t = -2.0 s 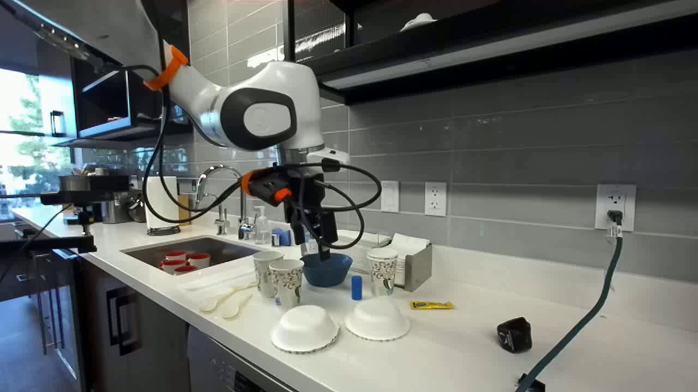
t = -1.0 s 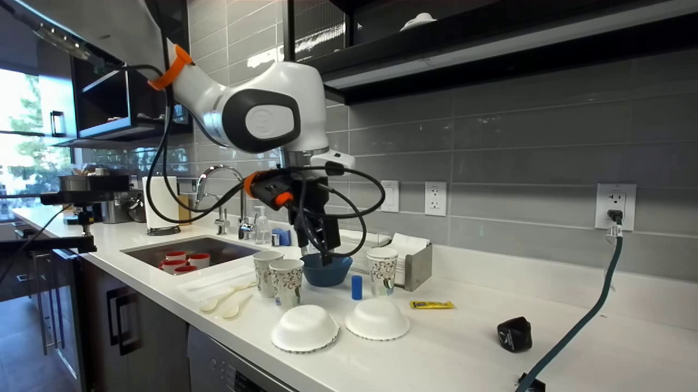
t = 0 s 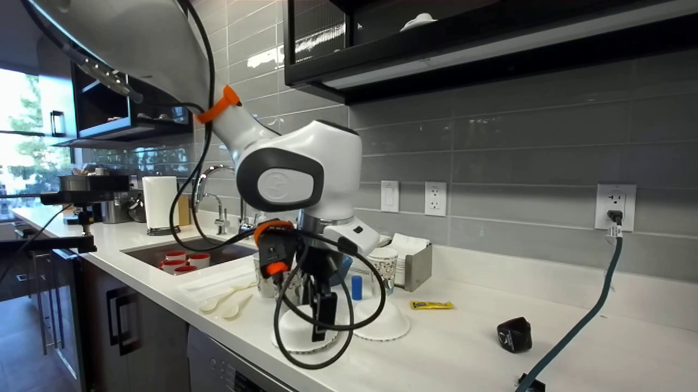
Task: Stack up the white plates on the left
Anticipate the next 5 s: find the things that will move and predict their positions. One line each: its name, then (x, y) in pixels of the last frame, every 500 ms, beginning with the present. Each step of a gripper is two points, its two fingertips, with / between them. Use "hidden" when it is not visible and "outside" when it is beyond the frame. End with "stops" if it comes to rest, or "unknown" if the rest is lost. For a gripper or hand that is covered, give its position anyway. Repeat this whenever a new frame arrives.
white paper bowl: (304, 329) (304, 329) (304, 329) (304, 330) (304, 331) (305, 333) (308, 337) (308, 341) stops
gripper: (318, 339)/(308, 305) (313, 369)/(310, 330) (312, 386)/(312, 343) outside/(303, 351) outside/(304, 356) outside/(307, 358) outside/(308, 363) outside/(305, 368) outside/(301, 373) outside/(303, 369) outside/(303, 365)

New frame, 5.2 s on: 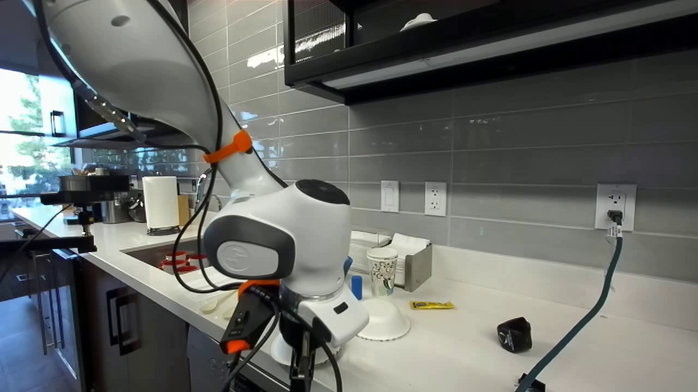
white paper bowl: (308, 343) (307, 342) (305, 345) (303, 347) (301, 348) (299, 350) (308, 349) (313, 340) (314, 315) (322, 297) (345, 279)
gripper: outside/(302, 362) outside/(300, 365) outside/(300, 370) outside/(302, 380) (305, 387)/(306, 381) (308, 389)/(310, 373) (311, 378)/(311, 377) (317, 367)/(317, 367) (318, 339)/(318, 338) (324, 320)/(324, 319) (348, 290)/(348, 290)

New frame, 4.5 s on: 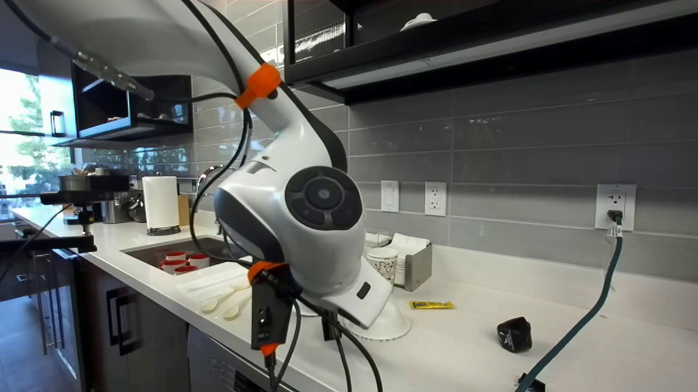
white paper bowl: (323, 296) (347, 277) (364, 280) (374, 292) (377, 300) (378, 307) (378, 314) stops
gripper: (325, 318)/(325, 317) (349, 290)/(349, 289) (366, 297)/(366, 297) (378, 307)/(378, 306) (380, 314)/(380, 313) (382, 323)/(382, 322) (385, 325)/(385, 325) (381, 330)/(381, 329) (385, 339)/(383, 318) (385, 339)/(378, 298) (370, 326)/(362, 285)

